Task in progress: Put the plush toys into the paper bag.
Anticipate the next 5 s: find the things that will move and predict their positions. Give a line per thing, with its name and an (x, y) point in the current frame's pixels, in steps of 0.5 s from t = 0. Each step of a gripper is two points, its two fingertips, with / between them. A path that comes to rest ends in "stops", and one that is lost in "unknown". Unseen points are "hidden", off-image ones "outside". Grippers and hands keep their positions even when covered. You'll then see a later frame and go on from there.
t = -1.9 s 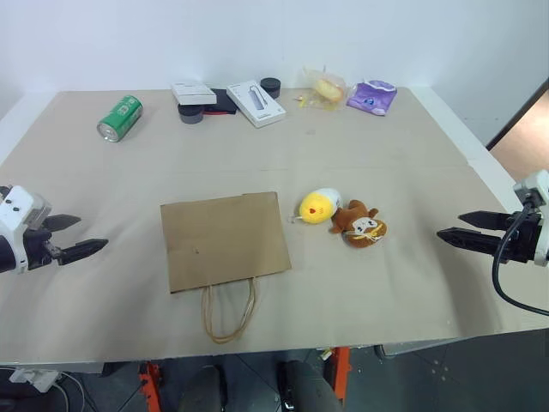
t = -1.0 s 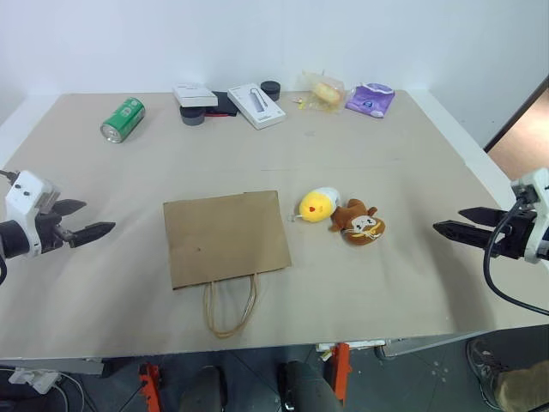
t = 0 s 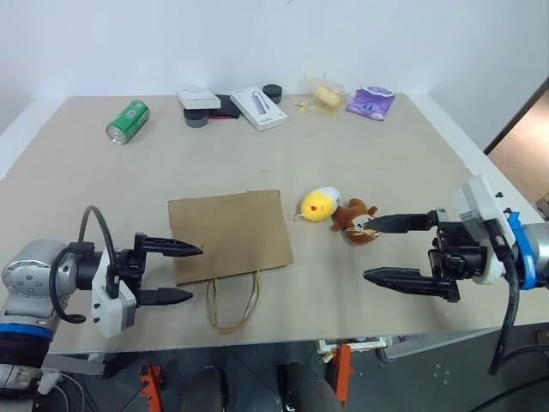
brown paper bag: (228, 239) (228, 239) (230, 235) (230, 235) (230, 235) (230, 235) (230, 235) (230, 235) (231, 227) (228, 210) (229, 210)
left gripper: (203, 251)/(194, 295) (214, 263)/(206, 304) (234, 267)/(227, 306) (235, 270)/(226, 311) (236, 274)/(225, 316) (236, 286)/(222, 327) (242, 279)/(230, 323) (252, 280)/(241, 318) (255, 275)/(253, 278) (254, 211)/(254, 216) (250, 203)/(252, 208)
right gripper: (362, 225)/(363, 275) (358, 227)/(356, 277) (354, 222)/(353, 273) (354, 222)/(353, 273) (353, 222)/(352, 274) (353, 222)/(351, 274) (353, 224)/(350, 275) (352, 218)/(349, 270) (351, 214)/(347, 265) (290, 216)/(287, 222) (244, 215)/(241, 220)

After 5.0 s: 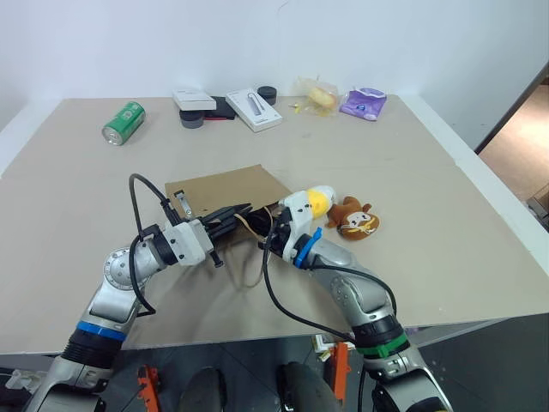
brown paper bag: (229, 210) (234, 202) (236, 201) (236, 199) (236, 198) (236, 197) (237, 195) (239, 191) (237, 188) (230, 186) (230, 185)
brown chipmunk plush toy: (357, 221) (357, 221) (357, 221) (357, 221) (351, 219) (345, 182) (273, 194) (249, 187) (245, 186) stops
yellow and white chick plush toy: (319, 204) (319, 204) (319, 204) (316, 203) (315, 203) (294, 196) (291, 191) hidden hidden (290, 190) (286, 190)
left gripper: (250, 203)/(252, 208) (237, 143)/(240, 147) (233, 141)/(236, 144) (236, 145)/(239, 149) (237, 143)/(240, 146) (237, 140)/(241, 144) (240, 140)/(244, 143) (238, 138)/(242, 142) (236, 137)/(239, 141) (212, 121)/(216, 124) (213, 120)/(216, 124)
right gripper: (244, 215)/(241, 220) (250, 223)/(247, 228) (253, 221)/(249, 226) (307, 200)/(286, 218) (345, 210)/(329, 223) (349, 181)/(341, 189) (283, 196)/(277, 203) (250, 192)/(245, 199) (250, 161)/(231, 171) (340, 169)/(310, 178) (299, 185)/(289, 193)

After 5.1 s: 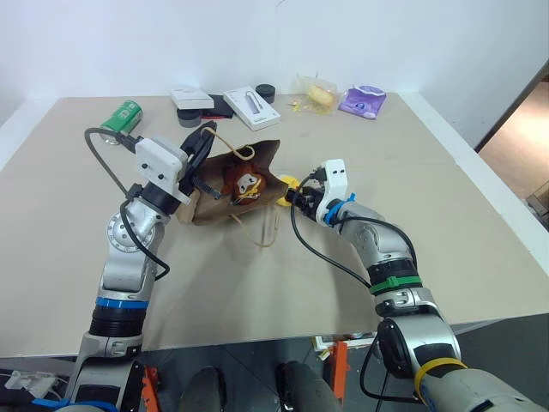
brown paper bag: (230, 185) (232, 181) (231, 182) (230, 181) (232, 183) (229, 180) (232, 185) (235, 187) (238, 193) (235, 191) (232, 192)
brown chipmunk plush toy: (244, 182) (246, 180) (244, 179) (243, 177) (244, 179) (238, 179) (244, 181) (249, 180) (256, 184) hidden hidden
yellow and white chick plush toy: (286, 190) (312, 134) (252, 164) (211, 184) (214, 191) (212, 191) (219, 193) (225, 195) (232, 198) (228, 197) (226, 197)
left gripper: (213, 120)/(216, 124) (215, 121)/(219, 124) (215, 120)/(219, 123) (214, 118)/(218, 122) (214, 118)/(217, 121) (214, 119)/(218, 123) (215, 118)/(220, 122) (214, 119)/(219, 123) (210, 130)/(227, 137) (193, 155)/(224, 169) (174, 181)/(197, 196)
right gripper: (291, 188)/(285, 196) (324, 133)/(317, 139) (262, 160)/(256, 166) (223, 173)/(215, 184) (244, 149)/(219, 180) (301, 194)/(293, 235) (258, 195)/(256, 230) (268, 174)/(267, 180) (280, 135)/(270, 160) (280, 142)/(263, 180) (245, 197)/(242, 201)

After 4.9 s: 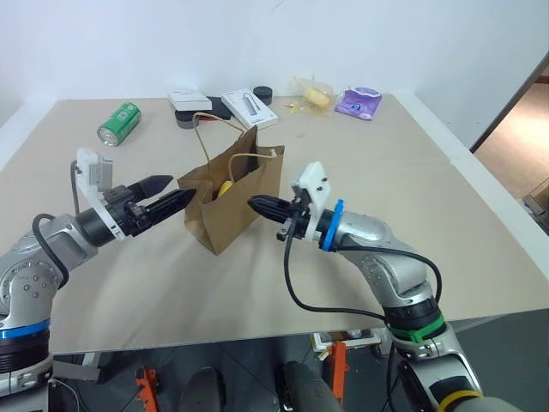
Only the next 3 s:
brown paper bag: (232, 191) (230, 192) (230, 193) (228, 196) (251, 212) (275, 246) (276, 249)
yellow and white chick plush toy: (226, 197) hidden hidden hidden hidden hidden (270, 250)
left gripper: (173, 177)/(196, 190) (179, 198)/(202, 219) (196, 201)/(230, 220) (211, 201)/(220, 206) (229, 216)/(233, 217) (238, 235)/(243, 244) (216, 201)/(222, 233)
right gripper: (250, 197)/(247, 202) (224, 195)/(220, 199) (213, 191)/(209, 196) (216, 187)/(212, 192) (321, 171)/(320, 192) (381, 166)/(393, 205) (383, 165)/(392, 202)

